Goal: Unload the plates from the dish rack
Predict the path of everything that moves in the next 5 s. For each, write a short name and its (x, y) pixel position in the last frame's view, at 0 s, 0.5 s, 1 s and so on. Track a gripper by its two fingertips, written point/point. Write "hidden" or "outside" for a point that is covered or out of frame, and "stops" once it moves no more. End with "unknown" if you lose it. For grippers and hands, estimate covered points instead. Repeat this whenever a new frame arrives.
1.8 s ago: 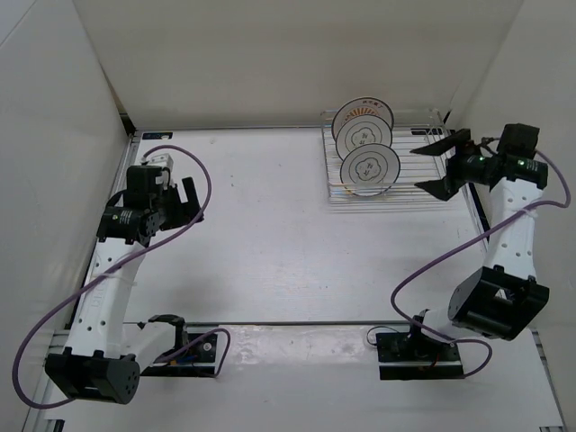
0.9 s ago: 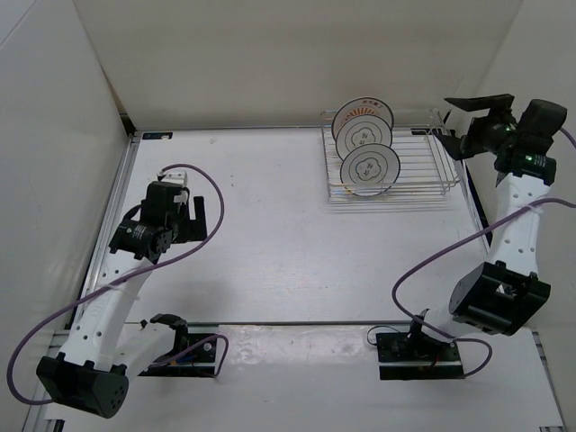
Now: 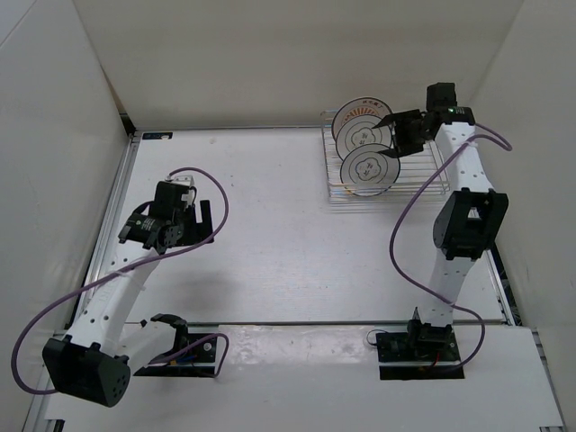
white plate with black rim and flower outline: (370, 169) (370, 169) (370, 169) (368, 167) (374, 166) (386, 165) (404, 198) (409, 224) (383, 232) (337, 228) (314, 237)
robot's left gripper: (177, 238)/(209, 235) (177, 240)/(209, 237) (175, 240)/(207, 239) (174, 240)/(206, 239) (175, 240)/(207, 239) (179, 244)/(212, 244) (187, 248)/(218, 255) (186, 251)/(218, 260) (185, 252)/(216, 261) (183, 253)/(214, 262) (181, 253)/(211, 264)
robot's right gripper: (375, 130)/(378, 152) (369, 146)/(372, 163) (368, 150)/(369, 157) (367, 152)/(367, 155) (371, 141)/(371, 141) (390, 133)/(390, 133) (403, 195)/(404, 195) (407, 225)/(407, 226) (372, 241)/(372, 241) (337, 243)/(337, 242) (304, 256)/(313, 249)

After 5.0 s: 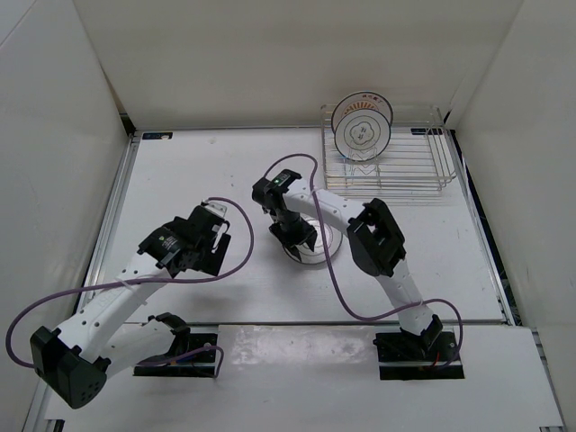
white plate with black rim and flower outline: (312, 239) (300, 239) (303, 239) stops
robot's left gripper: (180, 253)/(211, 264) (180, 252)/(210, 264) (180, 253)/(210, 267) (177, 252)/(207, 266) (178, 244)/(208, 260) (174, 237)/(205, 251) (168, 232)/(199, 243) (170, 225)/(201, 235) stops
robot's right gripper: (302, 259)/(313, 251) (300, 267)/(313, 258) (301, 268)/(314, 259) (297, 197)/(327, 192) (343, 115)/(361, 134) (364, 99)/(366, 121) (369, 111)/(368, 131) (371, 116)/(370, 130) (374, 109)/(373, 130) (378, 93)/(373, 115) (373, 99)/(368, 117)

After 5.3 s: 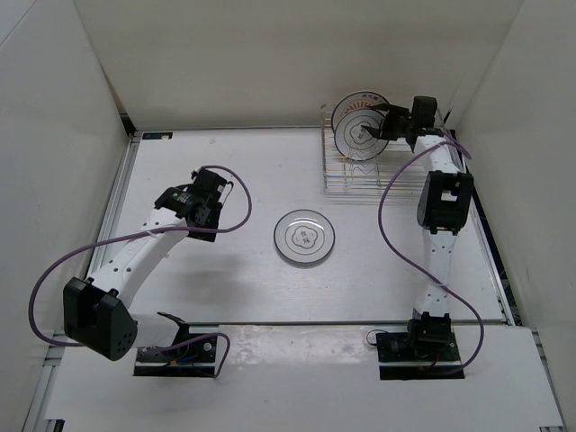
white plate with black rim and flower outline: (362, 135) (362, 137) (365, 138) (362, 144) (344, 165) (306, 192) (310, 215) (306, 233) stops
robot's left gripper: (167, 228)/(199, 235) (167, 229)/(199, 235) (167, 230)/(199, 237) (180, 232)/(210, 244) (185, 231)/(213, 246) (185, 230)/(213, 246) (180, 233)/(209, 249) (177, 240)/(206, 255) (175, 242)/(204, 257) (174, 243)/(203, 258) (193, 238)/(220, 258)
robot's right gripper: (369, 109)/(364, 125) (368, 116)/(368, 119) (368, 129)/(368, 129) (377, 112)/(377, 112) (346, 159)/(346, 159) (300, 203)/(300, 203) (311, 230)/(311, 230) (301, 242)/(302, 242) (293, 251)/(301, 244) (296, 247)/(296, 247) (350, 156)/(364, 167)

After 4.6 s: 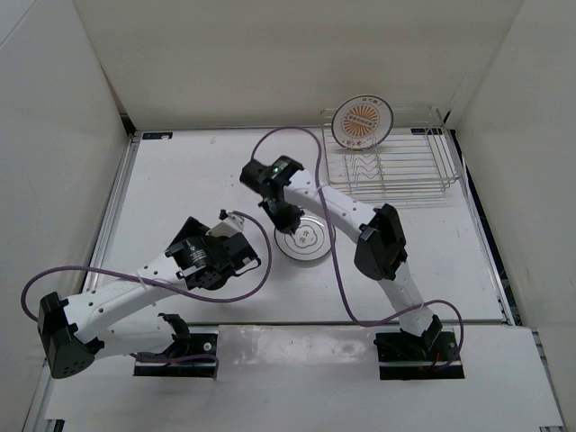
plate with orange sunburst pattern: (362, 122) (362, 122) (362, 122) (362, 122) (363, 125) (363, 128) (363, 129) (372, 109) (390, 138) (412, 225) (429, 257)
robot's left gripper: (175, 243)/(204, 258) (195, 238)/(222, 258) (175, 237)/(206, 251) (182, 233)/(213, 244) (184, 233)/(214, 244) (181, 235)/(212, 244) (179, 238)/(210, 246) (180, 237)/(212, 244) (179, 242)/(211, 247) (179, 255)/(211, 260) (175, 260)/(207, 266)
robot's right gripper: (292, 232)/(293, 232) (352, 128)/(362, 143) (371, 95)/(369, 116) (384, 90)/(377, 111) (381, 99)/(375, 117) (380, 114)/(377, 124) (376, 118)/(376, 119) (381, 106)/(381, 107) (411, 99)/(411, 100) (412, 214)/(412, 214) (424, 249)/(425, 249)

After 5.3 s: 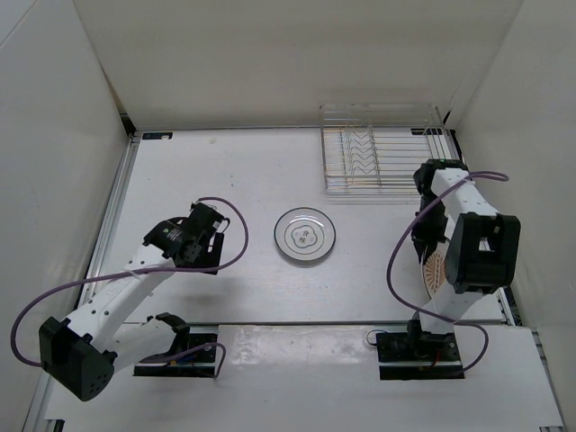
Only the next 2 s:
plate with orange sunburst pattern: (438, 269) (420, 266) (410, 263) stops
robot's left gripper: (174, 261)/(206, 267) (172, 264)/(204, 270) (169, 265)/(201, 272) (168, 255)/(201, 262) (178, 244)/(210, 252)
robot's right gripper: (424, 263)/(424, 263) (394, 254)/(399, 255) (377, 235)/(388, 239) (374, 205)/(387, 213) (394, 217)/(422, 229)

